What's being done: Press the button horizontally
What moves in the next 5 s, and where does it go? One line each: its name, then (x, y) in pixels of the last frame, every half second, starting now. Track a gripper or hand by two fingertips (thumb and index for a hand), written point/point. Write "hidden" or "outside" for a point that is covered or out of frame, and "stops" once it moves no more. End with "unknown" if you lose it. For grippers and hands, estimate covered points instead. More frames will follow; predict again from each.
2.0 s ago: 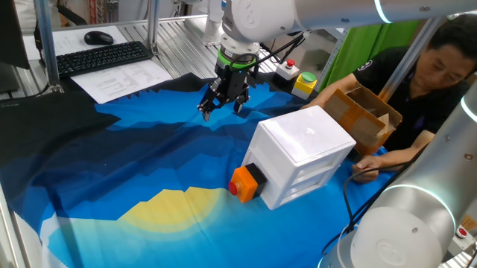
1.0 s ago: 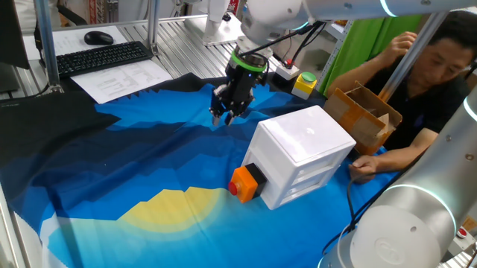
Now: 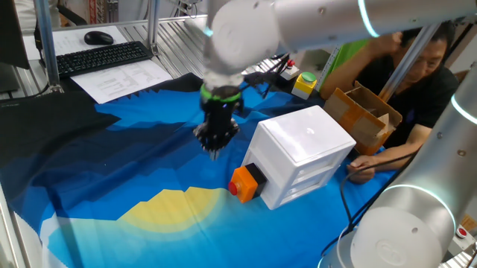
orange box with red button: (247, 183) (247, 183) (247, 183) (247, 183) (247, 183) (247, 183) (247, 183) (247, 183) (250, 183) (255, 181) (259, 180)
seated man's left-side hand: (400, 40)/(403, 30) outside outside (394, 50)/(394, 41) outside outside outside (402, 68)/(408, 57) (404, 67)/(409, 56) (406, 69)/(412, 58) (407, 71)/(412, 59)
seated man's right-side hand: (350, 165)/(348, 170) (349, 165)/(347, 170) (350, 166)/(348, 171) (352, 167)/(350, 173) (352, 167)/(350, 172) (353, 167)/(350, 172) (353, 167)/(351, 173) (354, 167)/(352, 172) (356, 167)/(353, 172) (359, 169)/(355, 174) (360, 170)/(357, 174)
gripper: (212, 158)/(212, 158) (213, 173)/(213, 173) (219, 178)/(219, 178) (220, 178)/(220, 178) (220, 178)/(220, 178) (220, 178)/(220, 178) (220, 191)/(220, 191) (223, 194)/(223, 194) (230, 194)/(230, 194) (236, 192)/(236, 192) (237, 192)/(237, 192)

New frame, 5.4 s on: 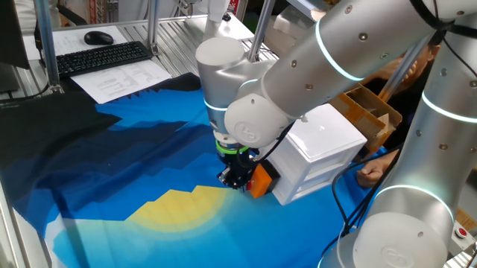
gripper: (240, 191)/(240, 191) (243, 190)/(243, 190) (237, 191)/(237, 191) (240, 187)/(240, 187) (244, 184)/(244, 184) (249, 184)/(249, 184) (250, 183)/(250, 183) (243, 184)/(243, 184) (234, 186)/(234, 186) (228, 189)/(228, 189) (225, 189)/(225, 189)

